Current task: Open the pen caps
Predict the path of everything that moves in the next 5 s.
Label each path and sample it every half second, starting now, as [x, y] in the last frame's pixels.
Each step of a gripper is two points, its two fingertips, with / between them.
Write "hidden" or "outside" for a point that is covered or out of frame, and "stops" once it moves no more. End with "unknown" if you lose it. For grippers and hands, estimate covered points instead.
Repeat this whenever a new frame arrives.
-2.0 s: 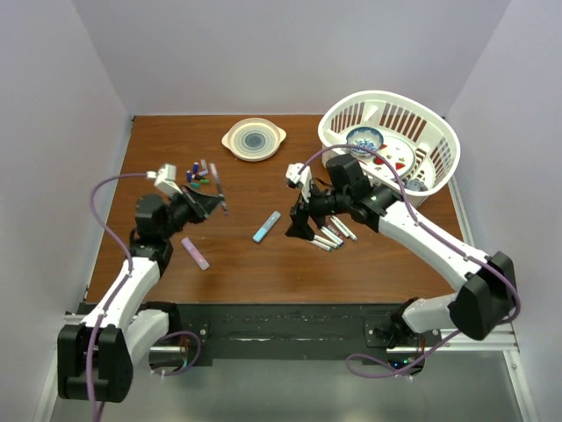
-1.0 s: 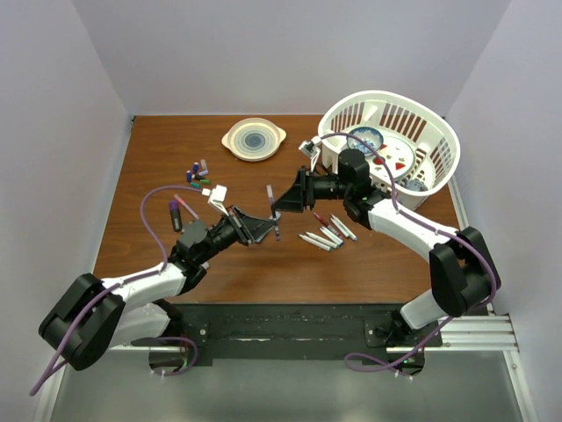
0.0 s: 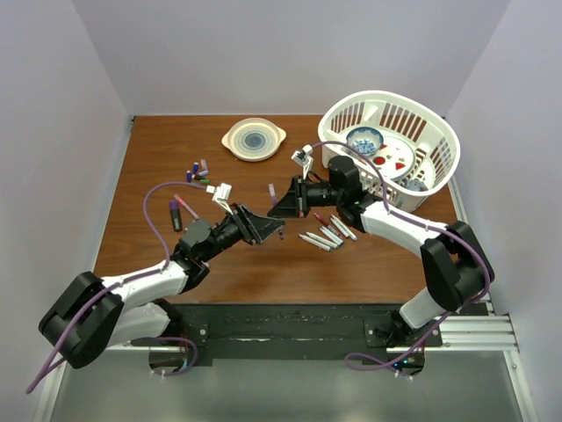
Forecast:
thin purple pen: [277, 214] [280, 225] [281, 227] [278, 228] [281, 229] [284, 229] [292, 228] [327, 226] [344, 226] stops
translucent lilac pen cap: [272, 190] [271, 204] [273, 206] [223, 162] hidden hidden [187, 186] stops
robot's left gripper: [277, 219]/[284, 220] [260, 197]/[270, 198] [275, 202]/[279, 202] [244, 169]/[245, 169] [192, 171]/[193, 169] [187, 182]/[189, 180] [179, 185]/[188, 176] [156, 167]/[177, 157] [163, 192]/[187, 183] [171, 190]/[193, 183] [224, 207]/[242, 209]
robot's right gripper: [268, 214]/[269, 214] [271, 227]/[271, 227] [272, 228]/[272, 227] [268, 226]/[268, 225] [273, 231]/[273, 230] [276, 230]/[276, 229] [279, 227]/[279, 226] [321, 217]/[322, 216] [335, 224]/[336, 223] [336, 229]/[339, 225] [326, 233]/[331, 226]

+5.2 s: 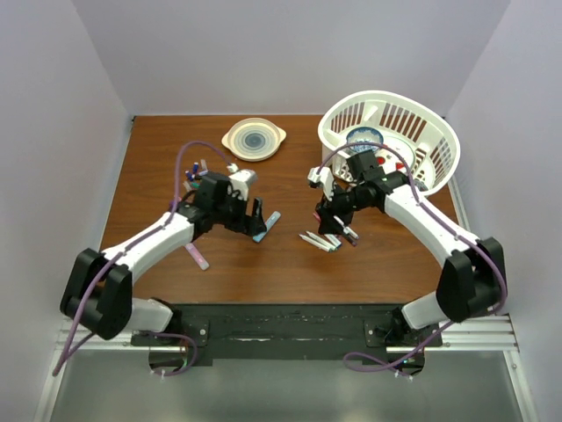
light blue highlighter: [266, 227] [266, 227] [277, 233] [293, 245] [302, 265] [297, 252] [289, 233] [287, 227] [286, 227] [283, 234] [291, 235]
light blue highlighter cap: [259, 236] [259, 236] [268, 243] [283, 256] [291, 272] [285, 255] [276, 231] [275, 221] [265, 215] [207, 191] [192, 190]
robot's left gripper: [246, 221]/[265, 228] [256, 231]/[268, 238] [259, 235]/[263, 237] [286, 261]/[289, 263] [298, 274]/[299, 274] [276, 231]/[286, 239] [266, 227]/[275, 222] [274, 217]/[277, 211] [273, 213]/[274, 210] [199, 188]/[201, 184] [189, 190]/[193, 185]
robot's right gripper: [319, 232]/[324, 217] [317, 240]/[319, 218] [317, 245]/[316, 222] [326, 274]/[315, 243] [314, 274]/[305, 256] [306, 266]/[305, 262] [288, 241]/[289, 238] [280, 234]/[281, 231] [277, 234]/[279, 231] [280, 244]/[281, 240] [289, 243]/[290, 240]

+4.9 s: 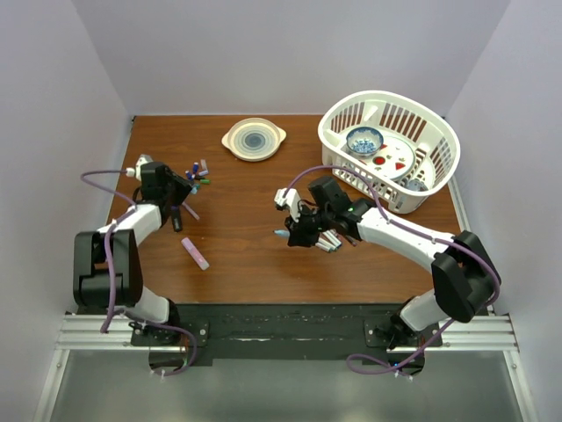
light blue highlighter: [291, 235] [293, 233] [298, 230] [319, 220] [347, 213] [352, 218] [355, 226] [353, 228] stops
robot's left gripper: [189, 188]/[192, 184] [191, 195]/[195, 191] [190, 192]/[196, 185] [178, 169]/[194, 157] [164, 186]/[188, 179] [167, 188]/[191, 182] [168, 188]/[192, 183] [179, 208]/[202, 198] [181, 239]/[198, 225] [183, 255]/[199, 245] [188, 244]/[190, 243]
robot's right gripper: [289, 243]/[290, 240] [291, 242]/[292, 239] [294, 238]/[295, 235] [316, 224]/[318, 221] [345, 218]/[347, 216] [353, 223]/[355, 221] [352, 228]/[357, 224] [347, 221]/[352, 215] [333, 223]/[337, 217] [327, 229]/[330, 221] [326, 230]/[330, 222]

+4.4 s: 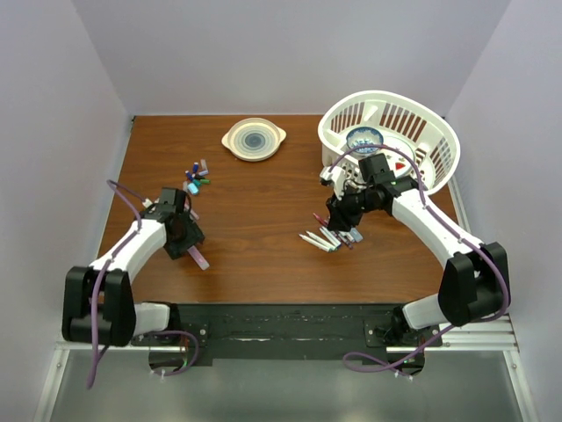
pink highlighter: [195, 253] [198, 250] [214, 239] [255, 219] [285, 220] [292, 222] [294, 229] [297, 238] [302, 239] [311, 230] [329, 220]
pink highlighter cap: [187, 244] [191, 239] [207, 227] [250, 203] [282, 205] [286, 207] hidden hidden hidden [189, 197] [188, 196]
robot's left gripper: [185, 253]/[200, 243] [186, 246]/[191, 242] [201, 222]/[204, 220] [253, 205]/[255, 205] [285, 204]/[287, 203] [290, 208]/[293, 208] [232, 179]/[235, 176] [191, 193]/[194, 190] [184, 190]/[187, 187] [183, 199]/[190, 192] [177, 180]/[190, 169]
robot's right gripper: [328, 228]/[331, 220] [326, 230]/[330, 222] [318, 239]/[322, 224] [302, 253]/[301, 233] [285, 242]/[289, 231] [288, 235]/[290, 233] [274, 253]/[275, 250] [287, 256]/[288, 252] [296, 248]/[297, 244] [300, 245]/[301, 241] [329, 226]/[331, 222]

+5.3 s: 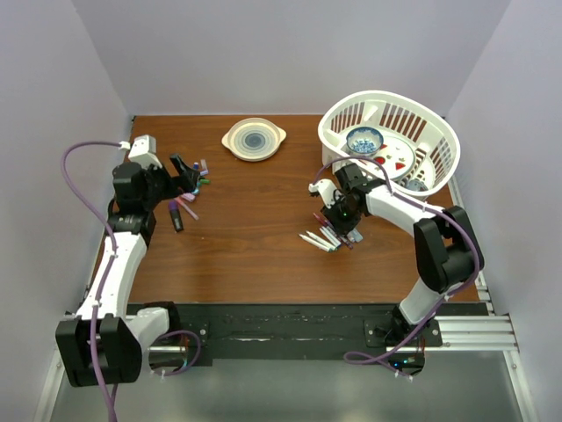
thin pink pen with orange tip: [187, 207] [187, 207] [187, 207] [187, 207] [187, 207] [185, 208] [186, 207] [229, 205] [299, 229] [301, 223] [299, 223]
small translucent pink pen cap: [177, 198] hidden hidden hidden hidden [176, 198] [179, 196] [224, 191] [297, 209] [293, 204] [288, 204]
robot's left gripper: [171, 177]/[197, 172] [174, 184]/[200, 181] [181, 201]/[205, 193] [185, 207]/[191, 203] [177, 204]/[185, 199] [175, 202]/[180, 199] [177, 201]/[179, 200] [233, 196]/[234, 195] [301, 215]/[301, 215] [295, 207]/[296, 207] [292, 207]/[296, 206]
robot's right gripper: [338, 233]/[341, 229] [337, 235]/[342, 229] [332, 232]/[341, 220] [326, 231]/[334, 216] [326, 232]/[334, 217] [326, 232]/[334, 217] [325, 231]/[333, 215] [313, 236]/[318, 217] [289, 236]/[297, 229] [288, 234]/[290, 233] [287, 238]/[288, 237]

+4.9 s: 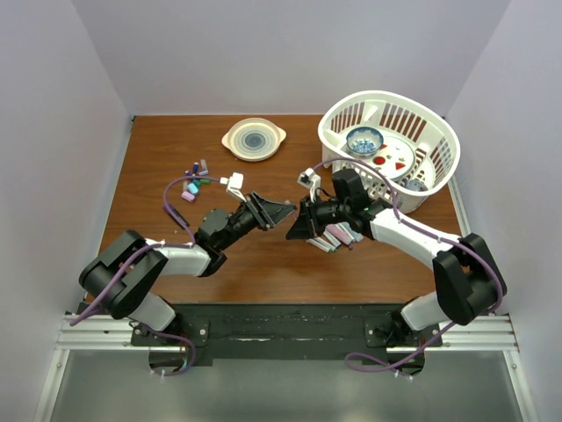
thin pink pen with orange tip: [299, 223] [299, 224] [300, 227] [303, 237] [304, 237] [312, 230] [324, 222] [328, 223] [330, 227] [327, 236] [326, 238]
small translucent pink pen cap: [288, 204] [287, 206] [274, 205] [207, 195] [204, 205] [223, 184] [243, 167] [248, 164] stops
robot's left gripper: [292, 207]/[296, 206] [295, 208]/[297, 208] [269, 184]/[269, 183] [206, 186]/[206, 185] [199, 211]/[202, 208] [191, 200]/[197, 192] [189, 171]/[200, 164] [185, 188]/[199, 182] [172, 198]/[187, 192] [171, 198]/[187, 192] [167, 202]/[187, 193]
robot's right gripper: [287, 236]/[288, 235] [288, 240]/[289, 239] [282, 234]/[283, 232] [290, 247]/[291, 246] [292, 249]/[293, 247] [294, 247]/[294, 245] [319, 228]/[321, 226] [323, 234]/[324, 232] [331, 239]/[332, 237] stops

